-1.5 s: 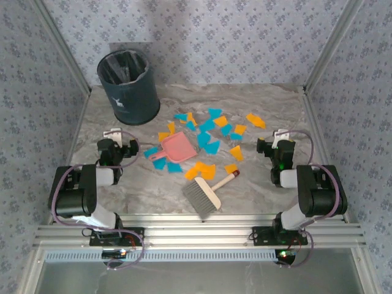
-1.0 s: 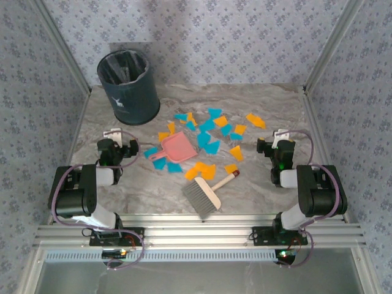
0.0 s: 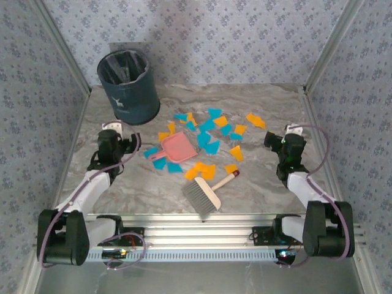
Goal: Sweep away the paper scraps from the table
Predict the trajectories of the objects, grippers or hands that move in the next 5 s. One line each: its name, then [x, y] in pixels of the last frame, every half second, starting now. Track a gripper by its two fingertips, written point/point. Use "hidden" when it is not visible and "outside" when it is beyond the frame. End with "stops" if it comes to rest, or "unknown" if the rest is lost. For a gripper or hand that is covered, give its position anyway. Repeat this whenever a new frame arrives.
hand brush with wooden handle: [206, 194] [206, 194] [206, 194] [206, 194] [206, 194] [206, 194] [206, 194] [209, 187] [210, 182] [213, 179] [216, 176]
robot's left gripper: [113, 137]/[135, 134] [157, 150]/[178, 155] [196, 162]/[209, 172] [210, 175]/[217, 183] [213, 182]/[219, 188] [212, 185]/[217, 191] [213, 186]/[216, 189] [216, 176]/[219, 179] [217, 170]/[219, 173] [219, 167]/[222, 170] [222, 163]/[224, 166]
robot's right gripper: [272, 133]/[294, 139] [267, 145]/[287, 153] [262, 151]/[282, 159] [262, 153]/[282, 160] [262, 154]/[282, 162] [262, 154]/[282, 162] [262, 154]/[282, 162] [251, 151]/[266, 157] [242, 149]/[248, 153] [231, 151]/[235, 153] [222, 151]/[226, 153]

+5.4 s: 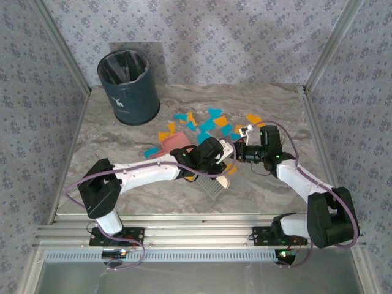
hand brush with wooden handle: [216, 175] [223, 170] [230, 165] [234, 165] [238, 166] [238, 166] [238, 166] [239, 167] [240, 167] stops
pink dustpan: [176, 148] [176, 148] [176, 148] [176, 148] [176, 148] [176, 148] [176, 148] [179, 146] [190, 145] [205, 152] [206, 156]
robot's left gripper: [221, 163]/[223, 165] [220, 161]/[225, 166] [207, 153]/[219, 165] [171, 142]/[186, 152] [151, 147]/[164, 156] [150, 148]/[161, 158] [155, 151]/[162, 158] [157, 154]/[160, 158] [170, 151]/[173, 156] [187, 158]/[189, 163] [188, 159]/[191, 167]
robot's right gripper: [221, 151]/[224, 152] [222, 150]/[224, 151] [235, 143]/[238, 144] [248, 142]/[250, 144] [250, 144]/[253, 145] [251, 143]/[253, 145] [251, 144]/[253, 145] [251, 145]/[253, 146] [253, 145]/[256, 146] [256, 146]/[258, 147] [257, 146]/[259, 148]

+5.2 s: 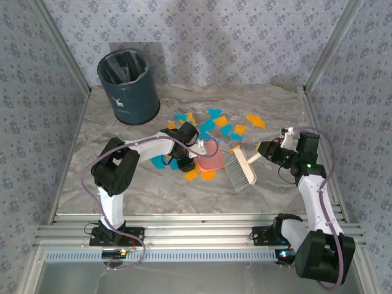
hand brush with wooden handle: [243, 168] [243, 168] [244, 167] [245, 166] [243, 166] [228, 170] [209, 172] [210, 171] [215, 169] [233, 166] [238, 162]
pink dustpan: [206, 156] [206, 156] [206, 153] [205, 150] [203, 145] [189, 134] [185, 134] [184, 135] [183, 135] [183, 135] [187, 141]
orange paper scrap: [192, 174] [192, 174] [192, 174] [191, 174] [191, 175] [191, 175] [191, 175] [197, 173] [205, 171] hidden hidden
orange paper scrap: hidden hidden hidden hidden [231, 168] [231, 168] [231, 168] [233, 169] [235, 170] [245, 171] [249, 171]
robot's left gripper: [187, 160]/[190, 168] [188, 161]/[191, 167] [189, 163]/[191, 167] [189, 161]/[191, 165] [181, 155]/[183, 159] [165, 145]/[169, 149] [165, 147]/[168, 150] [161, 148]/[165, 152] [161, 148]/[165, 152] [162, 148]/[165, 152] [164, 150]/[168, 154]
robot's right gripper: [257, 146]/[259, 148] [257, 146]/[259, 148] [256, 147]/[259, 149] [256, 147]/[259, 149] [261, 144]/[264, 146] [243, 147]/[246, 149] [217, 149]/[220, 151] [208, 149]/[211, 150] [222, 148]/[225, 149] [245, 147]/[249, 148] [250, 145]/[254, 146]

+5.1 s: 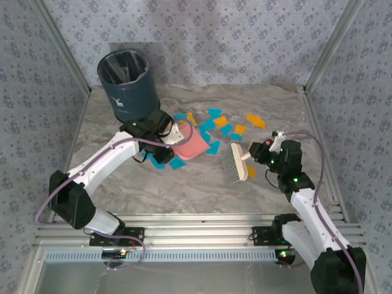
hand brush with wooden handle: [238, 161] [257, 159] [268, 159] [267, 159] [262, 159] [261, 160] [261, 161] [254, 161] [244, 162] [236, 164] [234, 165]
pink dustpan: [188, 142] [199, 164] [206, 171] [208, 173] [209, 173] stops
orange paper scrap: hidden [233, 170] [233, 170] [233, 170] [233, 170] [233, 170] [233, 170] [233, 170] [227, 171] [219, 172] [214, 173]
orange paper scrap: hidden [236, 164] [236, 164] [236, 164] [236, 164] [236, 164] [236, 164] [236, 164] [229, 165] [222, 166] [218, 167]
orange paper scrap: hidden [240, 175] [240, 175] [240, 175] [240, 175] [240, 175] [240, 175] [239, 175] [232, 175] [224, 176] [220, 177]
orange paper scrap: [249, 171] [249, 171] [249, 171] [249, 171] [249, 171] [249, 171] [249, 171] [248, 172] [239, 173] [231, 174] [226, 175]
orange paper scrap: hidden [236, 153] [236, 153] [236, 153] [236, 153] [236, 153] [236, 153] [236, 153] [231, 153] [223, 154] [221, 155]
robot's left gripper: [166, 153]/[169, 157] [177, 170]/[179, 175] [185, 172]/[187, 177] [186, 175]/[188, 180] [188, 175]/[190, 179] stops
robot's right gripper: [251, 144]/[254, 145] [265, 143]/[270, 144] [271, 143]/[277, 143] [265, 146]/[271, 145] [258, 143]/[264, 142] [255, 145]/[260, 144] [257, 146]/[263, 146] [249, 148]/[255, 147] [240, 148]/[245, 147] [233, 149]/[238, 148] [238, 147]/[243, 145]

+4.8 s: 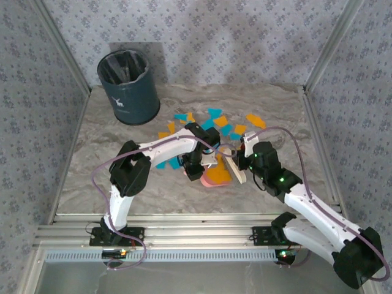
hand brush with wooden handle: [234, 165] [233, 165] [233, 165] [231, 164] [239, 159] [243, 149] [239, 149] [234, 152] [232, 156] [235, 152] [231, 153]
orange paper scrap: [214, 173] [213, 173] [213, 173] [211, 172] [208, 170] stops
orange paper scrap: [221, 177] [220, 177] [220, 176] [218, 175] [214, 173] stops
orange paper scrap: [226, 175] [226, 175] [225, 174] [223, 173] [220, 170] stops
orange paper scrap: [221, 155] [221, 154] [221, 153] [221, 152] [221, 149] [223, 149] [220, 150] [216, 152] [214, 157] stops
robot's right gripper: [233, 150]/[238, 148] [244, 145]/[249, 145] [238, 149]/[243, 148] [230, 150]/[235, 148] [236, 145]/[241, 144] [240, 135]/[245, 134] [233, 131]/[238, 130] [225, 135]/[230, 133] [224, 145]/[229, 142] [231, 138]/[236, 136] [228, 136]/[233, 135]

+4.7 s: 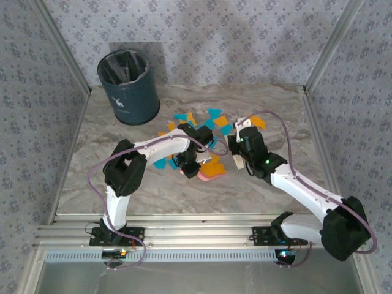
hand brush with wooden handle: [236, 151] [229, 154] [227, 154] [233, 149] [242, 149] [249, 150] [250, 151] [249, 153] stops
pink dustpan: [207, 166] [207, 166] [208, 165] [208, 164] [206, 160] [203, 148] [193, 122] [178, 94] [164, 67] [151, 54] [142, 51]
orange paper scrap: [207, 168] [207, 168] [207, 168] [207, 167] [204, 164] [201, 152] [191, 125] [176, 99] [161, 72] [149, 58] [140, 53]
orange paper scrap: [212, 165] [212, 165] [211, 165] [209, 164] [207, 161] [203, 148] [192, 122] [177, 94] [162, 67] [150, 54] [141, 50]
orange paper scrap: [213, 171] [212, 171] [211, 170] [210, 169] [207, 166] [205, 154] [195, 128] [181, 101] [167, 73] [154, 58] [144, 53]
orange paper scrap: [219, 168] [219, 168] [220, 167] [222, 165] [224, 162] [227, 159] stops
orange paper scrap: [214, 157] [212, 157] [211, 156] [211, 154] [209, 150] [206, 138] [195, 114] [179, 87] [164, 61] [150, 49] [142, 47]
robot's left gripper: [186, 172]/[189, 176] [187, 172]/[190, 176] [187, 172]/[190, 176] [188, 171]/[190, 175] [187, 169]/[190, 173] [184, 160]/[188, 164] [178, 143]/[182, 145] [166, 115]/[171, 116] [157, 92]/[161, 93] [151, 79]/[155, 77] [145, 74]/[149, 71]
robot's right gripper: [231, 135]/[237, 134] [225, 137]/[229, 136] [221, 140]/[225, 138] [227, 135]/[232, 134] [244, 132]/[249, 132] [251, 135]/[256, 135] [250, 135]/[255, 135] [249, 136]/[254, 136] stops

